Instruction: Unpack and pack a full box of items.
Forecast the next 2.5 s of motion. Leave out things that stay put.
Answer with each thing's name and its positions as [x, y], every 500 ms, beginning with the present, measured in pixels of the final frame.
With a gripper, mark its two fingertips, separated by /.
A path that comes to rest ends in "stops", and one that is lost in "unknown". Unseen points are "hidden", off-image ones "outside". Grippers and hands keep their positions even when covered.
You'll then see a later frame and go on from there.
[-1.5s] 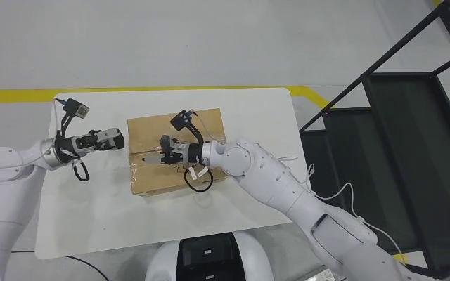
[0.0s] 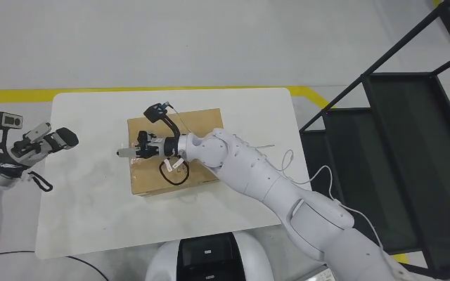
grey utility knife: [132, 152] [133, 151] [136, 149] [143, 138] [150, 126] [155, 117]
robot's left gripper: [77, 132]/[45, 126] [64, 126]/[28, 114] [62, 124]/[24, 110] [52, 124]/[10, 106] stops
robot's right gripper: [118, 155]/[140, 139] [121, 154]/[142, 139] [121, 147]/[142, 135] [116, 133]/[141, 141] [113, 131]/[138, 142] [168, 106]/[172, 115]

